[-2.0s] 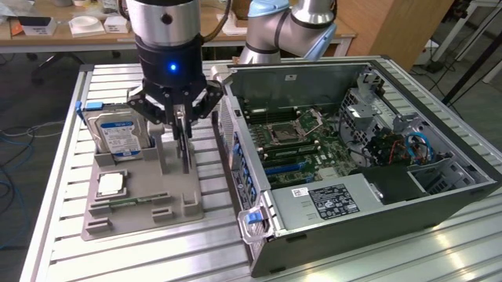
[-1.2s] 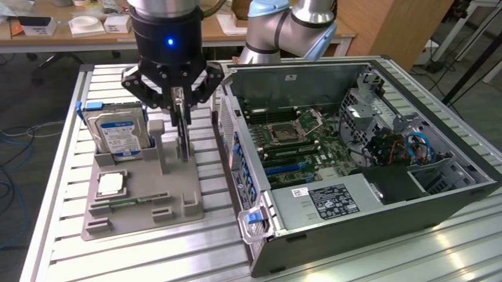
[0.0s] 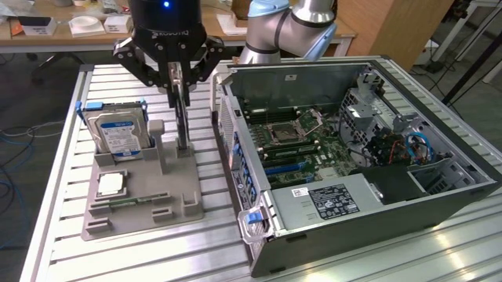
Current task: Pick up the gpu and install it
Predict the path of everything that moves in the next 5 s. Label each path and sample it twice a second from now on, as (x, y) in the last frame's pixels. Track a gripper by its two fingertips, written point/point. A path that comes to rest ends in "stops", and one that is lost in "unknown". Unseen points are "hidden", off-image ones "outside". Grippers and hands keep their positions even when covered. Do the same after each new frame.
graphics card: (179, 103) (184, 102) (194, 101) (204, 100) (212, 100) (220, 99) (226, 99) (230, 99) (233, 99) stops
gripper: (185, 105)/(174, 106) (190, 104)/(179, 105) (200, 103)/(190, 104) (209, 102)/(198, 103) (216, 102)/(206, 103) (222, 101)/(212, 102) (228, 101)/(218, 102) (233, 101)/(223, 102) (235, 101)/(225, 102) (237, 100)/(227, 101) (239, 100)/(229, 101)

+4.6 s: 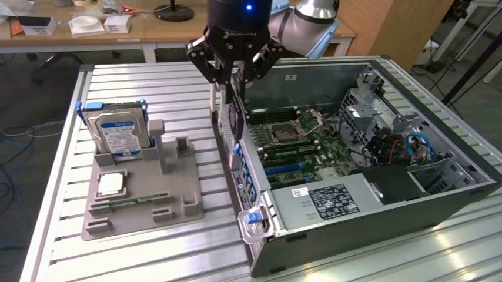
graphics card: (235, 99) (237, 98) (239, 98) (240, 98) (241, 98) (242, 98) (243, 98) stops
gripper: (237, 100)/(227, 101) (239, 100)/(229, 101) (241, 100)/(231, 101) (242, 100)/(232, 101) (243, 100)/(233, 101) (244, 100)/(234, 101) (245, 100)/(235, 101) stops

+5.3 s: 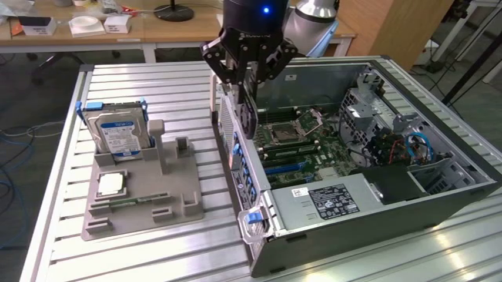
graphics card: (246, 98) (247, 98) (249, 98) (250, 98) (253, 98) (256, 98) (259, 98) (262, 97) (264, 97) stops
gripper: (249, 100)/(239, 101) (250, 100)/(240, 101) (251, 100)/(241, 101) (252, 100)/(242, 101) (255, 100)/(246, 101) (258, 100)/(249, 101) (260, 100)/(251, 101) (264, 99)/(255, 100) (266, 99)/(256, 100) stops

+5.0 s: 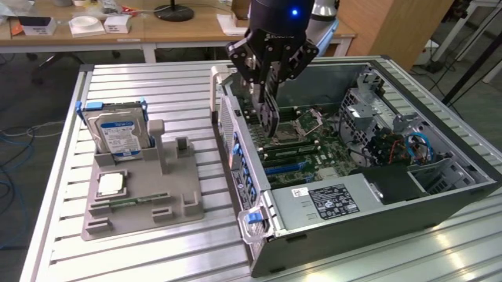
graphics card: (267, 97) (268, 97) (270, 97) (272, 97) (273, 97) (274, 97) (276, 97) (277, 97) stops
gripper: (269, 99)/(259, 100) (270, 99)/(261, 100) (272, 99)/(263, 100) (273, 99)/(264, 100) (274, 99)/(265, 100) (276, 99)/(267, 100) (277, 99)/(268, 100) (279, 99)/(270, 100) stops

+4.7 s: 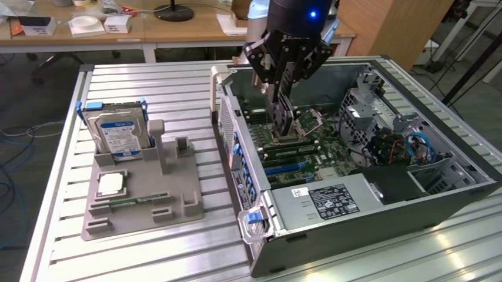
graphics card: (280, 97) (281, 97) (283, 96) (284, 96) (285, 96) (286, 96) (288, 96) (289, 96) stops
gripper: (282, 99)/(273, 100) (283, 99)/(274, 100) (284, 99)/(275, 100) (285, 99)/(276, 100) (286, 99)/(277, 99) (287, 98)/(279, 99) (289, 98)/(280, 99) (290, 98)/(281, 99) stops

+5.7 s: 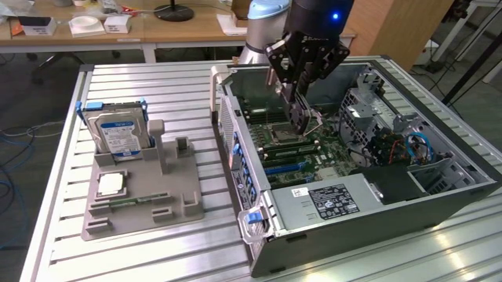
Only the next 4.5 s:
graphics card: (296, 96) (299, 96) (301, 96) (303, 96) (305, 96) (307, 96) (308, 96) stops
gripper: (297, 98)/(289, 99) (301, 98)/(292, 99) (303, 97)/(295, 98) (305, 97)/(297, 98) (307, 97)/(299, 98) (309, 97)/(301, 98) (311, 97)/(302, 98) stops

